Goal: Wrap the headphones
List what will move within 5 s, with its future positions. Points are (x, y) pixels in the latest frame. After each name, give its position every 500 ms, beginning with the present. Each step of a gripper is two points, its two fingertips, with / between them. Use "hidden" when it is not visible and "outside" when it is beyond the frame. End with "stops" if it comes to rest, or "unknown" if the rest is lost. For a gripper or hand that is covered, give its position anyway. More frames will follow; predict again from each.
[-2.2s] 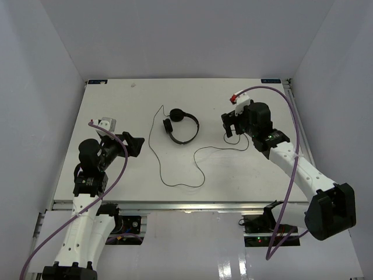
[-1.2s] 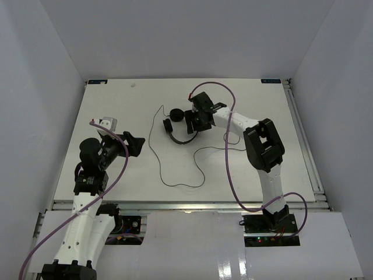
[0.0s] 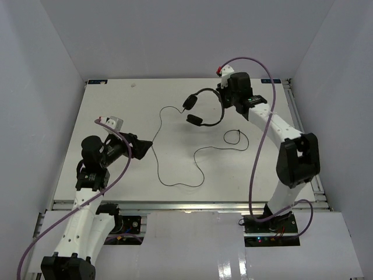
black headphones: (203, 108) (210, 107) (216, 116) (221, 123) (221, 124) (222, 123) (223, 123) (225, 133) (226, 149) (221, 153) (212, 157)
thin black headphone cable: (196, 149) (198, 150) (201, 153) (203, 156) (202, 156) (202, 156) (200, 156) (197, 153) (193, 151) (190, 147) (190, 145)
robot's left gripper: (138, 136)/(152, 142) (168, 139)/(178, 153) (172, 132)/(185, 145) (172, 134)/(184, 146) (178, 140)/(187, 150) (181, 147)/(183, 149) (179, 148)/(179, 148) (180, 136)/(180, 136) (161, 127)/(161, 127) (167, 109)/(167, 109) (171, 104)/(171, 104)
robot's right gripper: (219, 99)/(219, 99) (243, 95)/(243, 95) (236, 105)/(236, 105) (234, 106)/(234, 105) (233, 107)/(233, 107) (234, 105)/(234, 105) (236, 104)/(236, 104) (231, 116)/(232, 116) (231, 129)/(231, 129) (228, 130)/(228, 130) (210, 130)/(210, 130)

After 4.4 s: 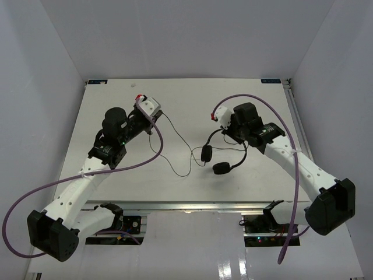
black headphones: (223, 152) (215, 156) (206, 160) (194, 165) (190, 161) (187, 157) (190, 148) (185, 144) (185, 146) (186, 149) (180, 147)
thin black headphone cable: (190, 147) (190, 145) (190, 144) (189, 143) (188, 142) (188, 141) (189, 138) stops
robot's left gripper: (163, 111)/(163, 111) (170, 109)/(170, 109) (171, 103)/(171, 103) (177, 95)/(177, 95) (176, 98)/(176, 98) stops
robot's right gripper: (232, 133)/(233, 132) (219, 122)/(219, 122) (211, 131)/(211, 131) (195, 140)/(195, 140) (191, 133)/(191, 132) (189, 131)/(189, 131) (199, 126)/(199, 126) (193, 124)/(193, 124) (192, 123)/(192, 122) (194, 126)/(194, 126) (188, 127)/(188, 126)

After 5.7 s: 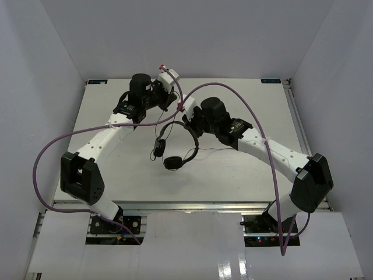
black headphones: (175, 146) (176, 146) (178, 146) (180, 142) (183, 136) (181, 133) (180, 131) (181, 129) (181, 128) (181, 125) (185, 122)
thin black headphone cable: (187, 137) (187, 136) (188, 136) (188, 136) (189, 136) (191, 139) (195, 142) (198, 143) (201, 146) (202, 148) (204, 150)
robot's left gripper: (177, 97)/(177, 97) (177, 96)/(177, 96) (175, 95)/(175, 95) (173, 96)/(173, 96) (172, 99)/(172, 99) (178, 107)/(178, 107) (189, 111)/(189, 111) (194, 117)/(194, 117) (198, 121)/(198, 121) (205, 127)/(205, 127) (210, 138)/(210, 138)
robot's right gripper: (184, 126)/(185, 126) (186, 127)/(186, 126) (188, 128)/(188, 128) (192, 124)/(192, 124) (196, 118)/(196, 118) (193, 116)/(193, 116) (192, 117)/(192, 117) (195, 117)/(195, 117) (196, 115)/(197, 115) (196, 114)/(196, 114) (199, 113)/(199, 113)

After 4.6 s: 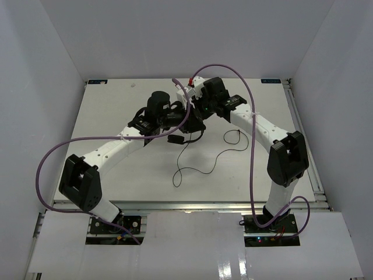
black headphones: (182, 124) (186, 122) (189, 120) (192, 113) (196, 106) (198, 104) (202, 101) (206, 99) (210, 105) (210, 134) (210, 147)
thin black headphone cable: (203, 148) (204, 150) (205, 151) (206, 148) (207, 146) (208, 145) (210, 143) (211, 141) (210, 141) (210, 145) (211, 148)
robot's left gripper: (206, 127)/(206, 127) (210, 139)/(210, 139) (206, 148)/(206, 148) (203, 153)/(203, 153) (198, 157)/(198, 158) (196, 161)/(196, 161) (194, 159)/(194, 160) (192, 163)/(193, 163) (189, 158)/(189, 158) (186, 140)/(186, 140) (185, 140)/(185, 140)
robot's right gripper: (196, 114)/(196, 114) (199, 113)/(199, 113) (202, 112)/(202, 111) (203, 110)/(204, 110) (210, 99)/(211, 99) (212, 97)/(212, 97) (216, 97)/(216, 97) (220, 94)/(220, 93) (223, 92)/(223, 92) (218, 108)/(218, 107) (210, 126)/(210, 125)

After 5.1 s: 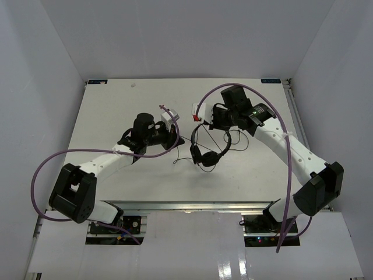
black headphones: (210, 146) (208, 137) (208, 136) (207, 136) (206, 137) (207, 138) (206, 136) stops
robot's left gripper: (184, 141)/(184, 141) (186, 136)/(186, 136) (188, 138)/(188, 138) (186, 139)/(186, 139) (185, 145)/(186, 145) (186, 158)/(186, 159) (185, 157)/(188, 162) (174, 157)/(182, 165) (174, 167)/(180, 172) (175, 169)/(175, 169) (172, 158)/(172, 158)
robot's right gripper: (211, 123)/(211, 123) (213, 116)/(213, 115) (214, 115)/(214, 114) (213, 115)/(213, 114) (212, 116)/(212, 116) (212, 116)/(212, 116) (211, 114)/(212, 114) (210, 109)/(210, 109) (209, 110)/(210, 110) (209, 111)/(209, 111) (210, 113)/(210, 113)

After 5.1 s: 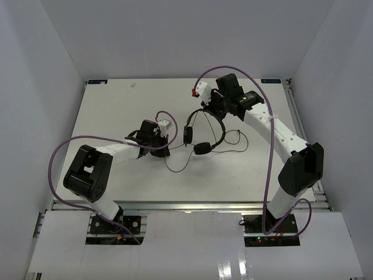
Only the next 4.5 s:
black headphones: (205, 133) (204, 132) (205, 135) (204, 131) (204, 127) (204, 123) (205, 116) (201, 113) (196, 111) (188, 110)
thin black headphone cable: (206, 143) (204, 136) (204, 133) (203, 130) (202, 127) (201, 125) (201, 124) (202, 123) stops
robot's left gripper: (170, 154)/(170, 154) (164, 130)/(164, 130) (164, 112)/(164, 112) (168, 98)/(168, 98) (167, 100)/(167, 100) (160, 102)/(160, 102) (163, 107)/(163, 107) (169, 106)/(169, 106) (174, 101)/(174, 101) (183, 109)/(183, 109)
robot's right gripper: (210, 113)/(211, 113) (211, 113)/(211, 112) (211, 116)/(212, 116) (209, 118)/(209, 118) (211, 115)/(211, 114) (213, 102)/(213, 101) (213, 95)/(213, 94) (209, 91)/(209, 90) (207, 92)/(207, 91) (201, 95)/(201, 94)

